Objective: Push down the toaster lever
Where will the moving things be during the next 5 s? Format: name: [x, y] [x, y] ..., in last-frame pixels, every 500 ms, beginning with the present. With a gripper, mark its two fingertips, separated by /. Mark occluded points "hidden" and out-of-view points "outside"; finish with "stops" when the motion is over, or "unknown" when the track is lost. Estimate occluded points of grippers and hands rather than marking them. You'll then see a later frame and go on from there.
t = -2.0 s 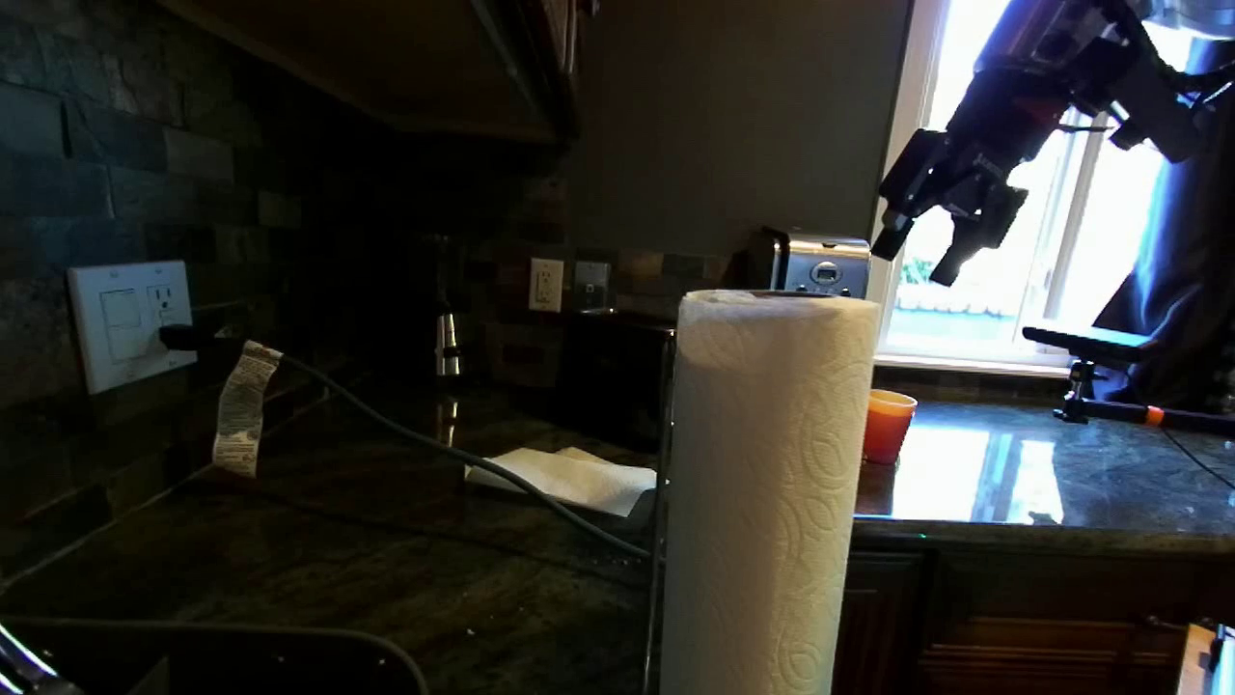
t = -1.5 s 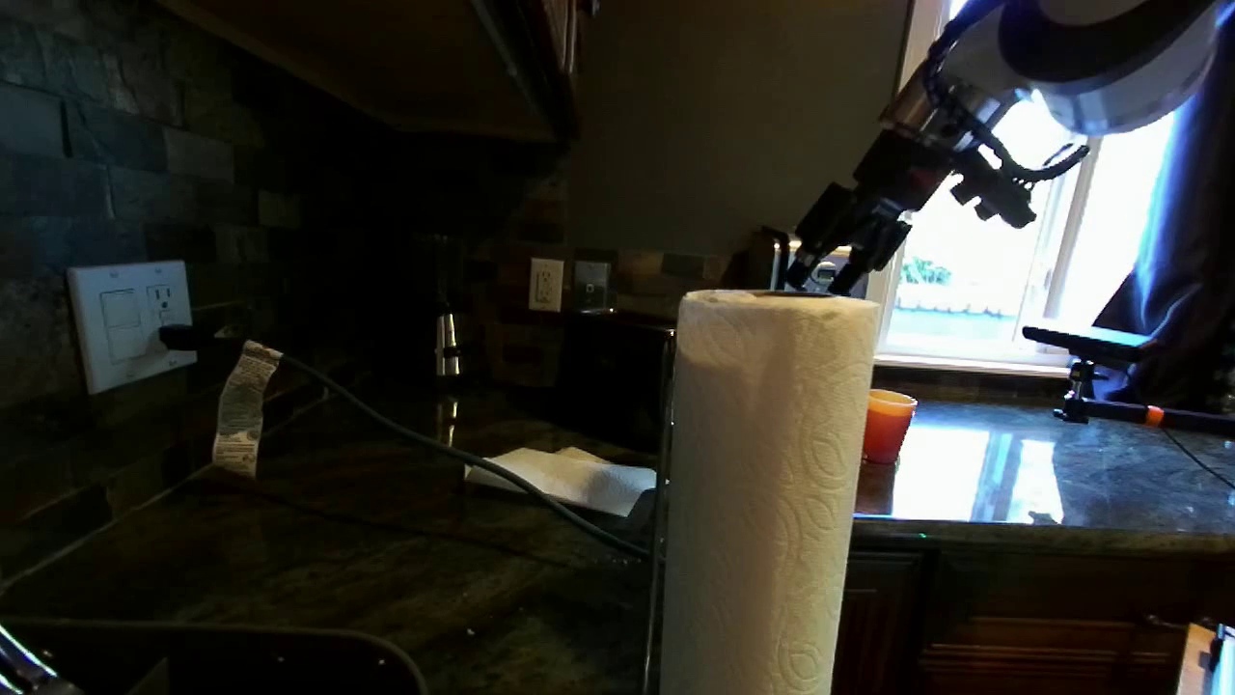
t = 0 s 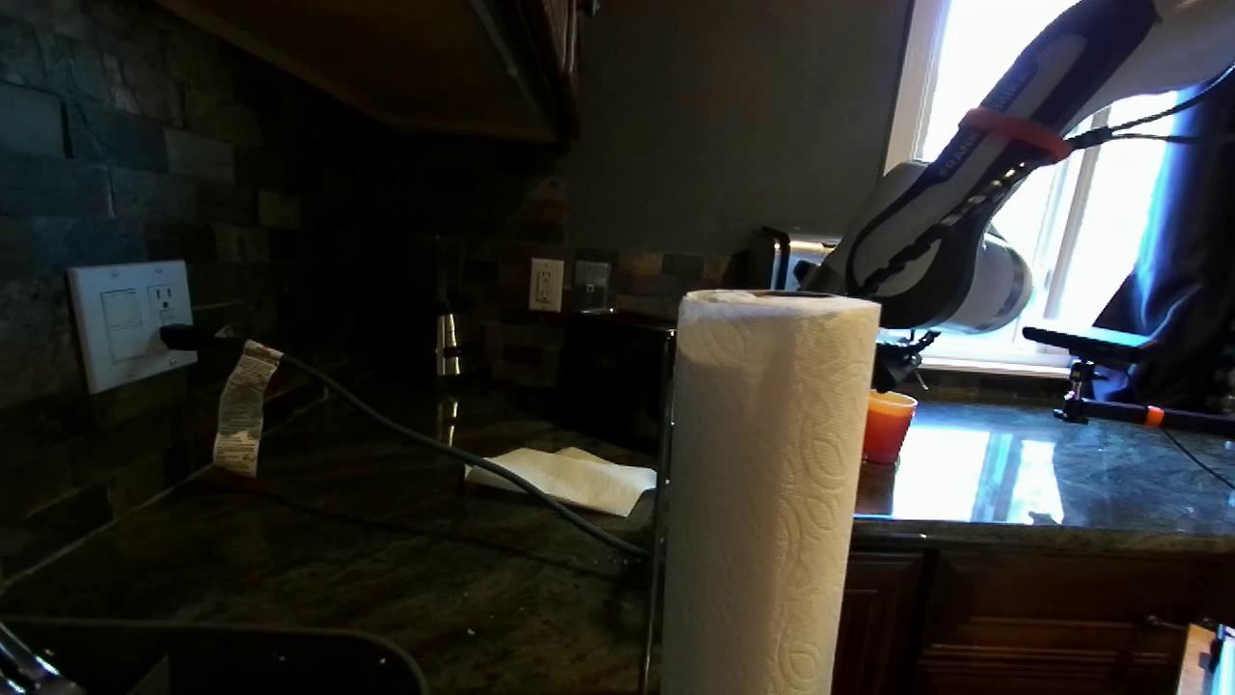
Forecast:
gripper: [770, 410]/[743, 428] [767, 412]/[735, 430] [747, 409]/[711, 425] [719, 409]/[688, 419] [707, 408]/[681, 415] [707, 414]/[687, 419] [698, 418]/[686, 422] [694, 415]/[689, 416] [698, 412]/[696, 413] [716, 406]/[716, 406] [721, 417]/[712, 420]

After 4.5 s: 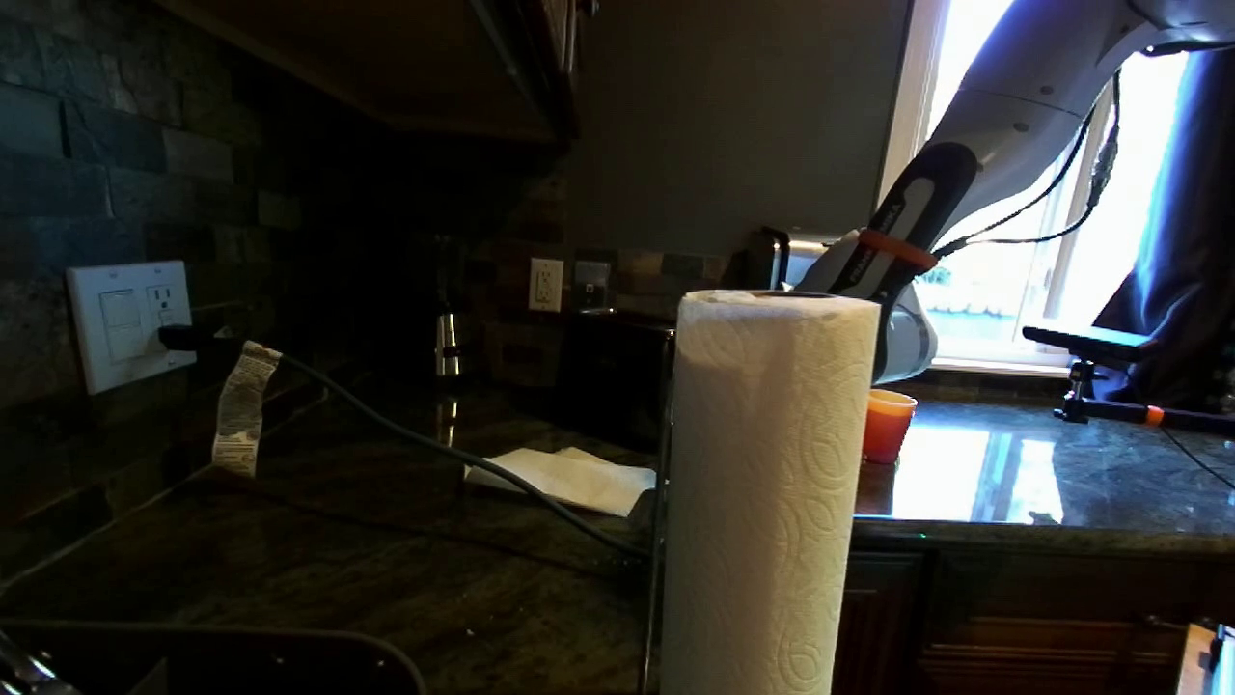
gripper: [717, 406]/[717, 406] [723, 418]/[712, 422] [773, 391]/[744, 402] [793, 351]/[759, 361] [780, 337]/[750, 341] [746, 334]/[736, 335] [723, 345]/[723, 345] [711, 351]/[711, 351] [704, 364]/[703, 364] [710, 397]/[710, 397] [709, 402]/[709, 402]

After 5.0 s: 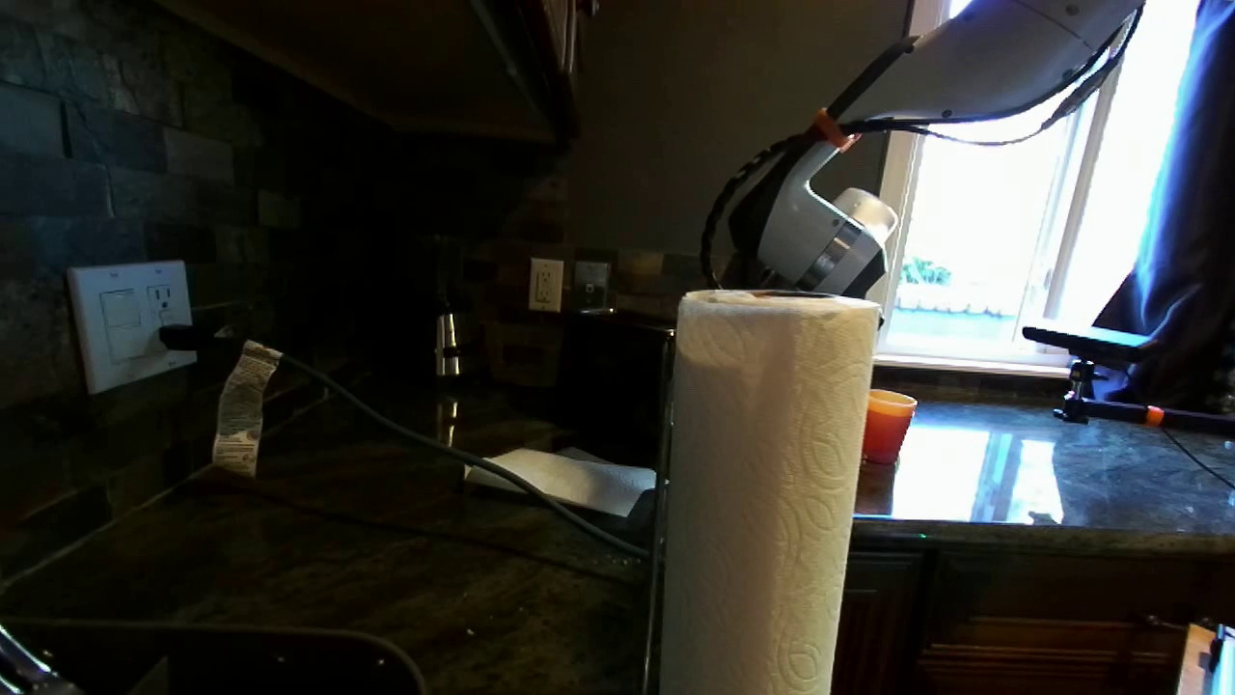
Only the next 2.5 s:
gripper: [709, 402]/[709, 402] [709, 404]/[709, 404] [711, 403]/[711, 403] [725, 401]/[725, 401] [774, 411]/[756, 418] [796, 344]/[761, 344]

